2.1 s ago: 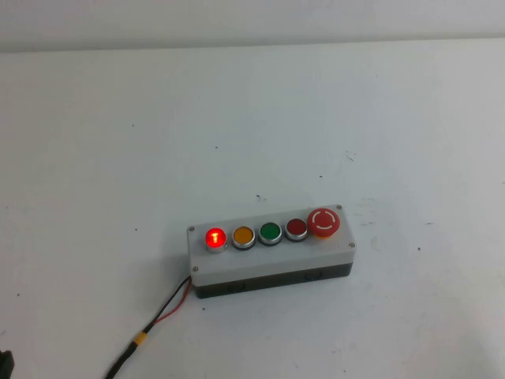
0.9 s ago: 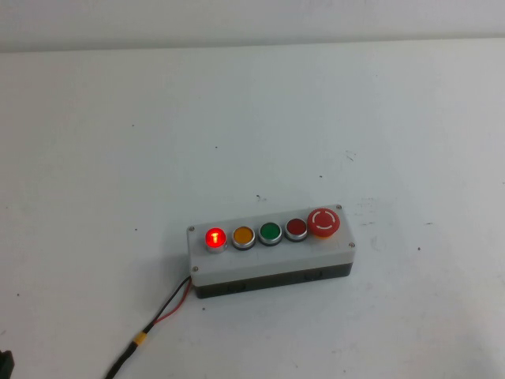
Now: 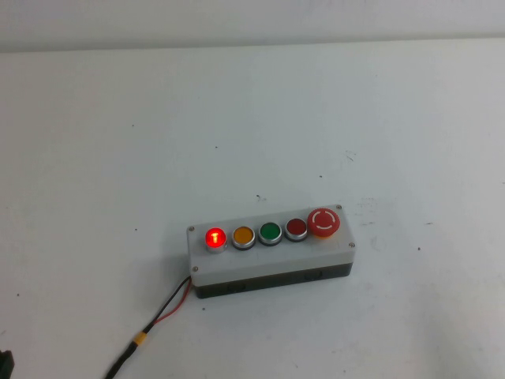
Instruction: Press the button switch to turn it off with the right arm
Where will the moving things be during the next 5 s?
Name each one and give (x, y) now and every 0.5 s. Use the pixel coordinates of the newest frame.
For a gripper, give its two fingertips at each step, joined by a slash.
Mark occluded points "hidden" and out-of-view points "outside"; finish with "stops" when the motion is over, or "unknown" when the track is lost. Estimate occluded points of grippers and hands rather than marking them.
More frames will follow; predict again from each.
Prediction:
robot's right gripper: outside outside (488, 244)/(488, 244) (328, 263)/(328, 263) (239, 229)/(239, 229) (212, 226)/(212, 226) (213, 225)/(213, 225) (204, 233)/(204, 233) (211, 177)/(211, 177) (328, 187)/(328, 187) (437, 215)/(437, 215)

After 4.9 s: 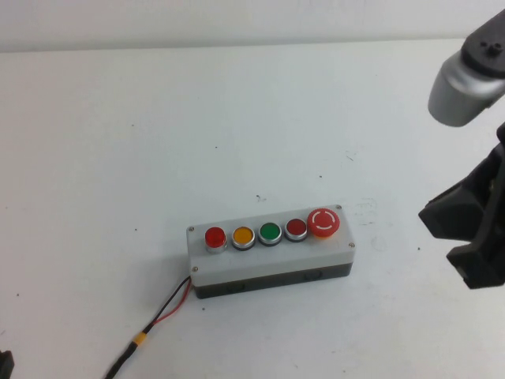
robot's right gripper: (433, 219)/(433, 219) (454, 226)/(454, 226) outside outside outside outside stops

